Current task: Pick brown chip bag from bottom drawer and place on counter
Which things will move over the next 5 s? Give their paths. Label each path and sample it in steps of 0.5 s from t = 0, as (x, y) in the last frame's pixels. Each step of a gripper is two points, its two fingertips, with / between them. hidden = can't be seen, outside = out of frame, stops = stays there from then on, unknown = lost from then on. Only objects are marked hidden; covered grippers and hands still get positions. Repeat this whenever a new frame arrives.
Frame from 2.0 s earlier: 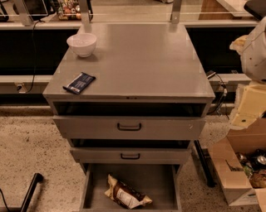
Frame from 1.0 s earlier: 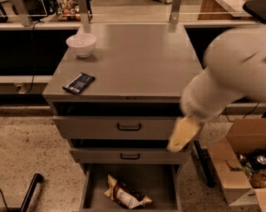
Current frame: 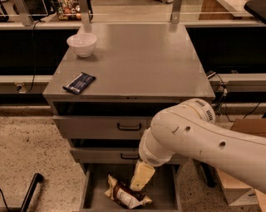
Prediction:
robot gripper: (133, 189)/(145, 132) (129, 194)/(139, 140) (130, 204)/(138, 153) (129, 208)/(136, 158) (125, 204)/(132, 158) (121, 201)/(127, 157) (118, 202)/(126, 157) (118, 201)/(126, 157) (119, 198)/(126, 157) (115, 199)/(120, 159) (112, 199)/(115, 161)

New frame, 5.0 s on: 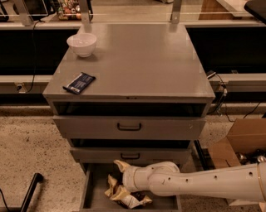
brown chip bag: (126, 194) (126, 194) (126, 194) (126, 194) (126, 194) (126, 194) (126, 194) (126, 195) (123, 196) (121, 198) (121, 199)
robot gripper: (112, 199)/(115, 161) (106, 207)/(106, 160) (108, 207)/(110, 160) (116, 208)/(118, 164) (123, 210)/(127, 169) (122, 210)/(127, 171) (120, 210)/(128, 178) (119, 210)/(127, 183) (117, 204)/(123, 189) (117, 200)/(120, 194) (116, 200)/(119, 196)

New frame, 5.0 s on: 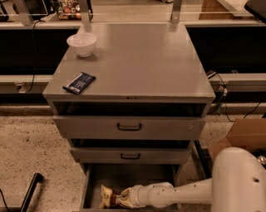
brown chip bag: (121, 199) (113, 201) (116, 188) (126, 175) (128, 171) (127, 176) (131, 175) (129, 147) (127, 103) (128, 66) (131, 55)
robot gripper: (116, 200)/(119, 196) (111, 201)/(113, 198) (116, 189)/(117, 185) (127, 176)/(129, 171) (129, 170)/(131, 165) (131, 171)/(132, 166) (138, 165)/(138, 158) (138, 137)/(138, 129) (138, 90)/(137, 82) (138, 55)/(138, 46) (141, 45)/(141, 36)

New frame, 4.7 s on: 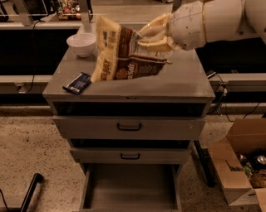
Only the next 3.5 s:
brown chip bag: (129, 53) (133, 56) (137, 59) (140, 42) (143, 26) (157, 20) stops
robot gripper: (138, 43)/(139, 34) (142, 46)/(142, 37) (145, 49)/(145, 40) (146, 32)/(145, 23) (146, 15)/(145, 6) (159, 12)/(157, 3) (163, 13)/(161, 4) (162, 13)/(161, 5)

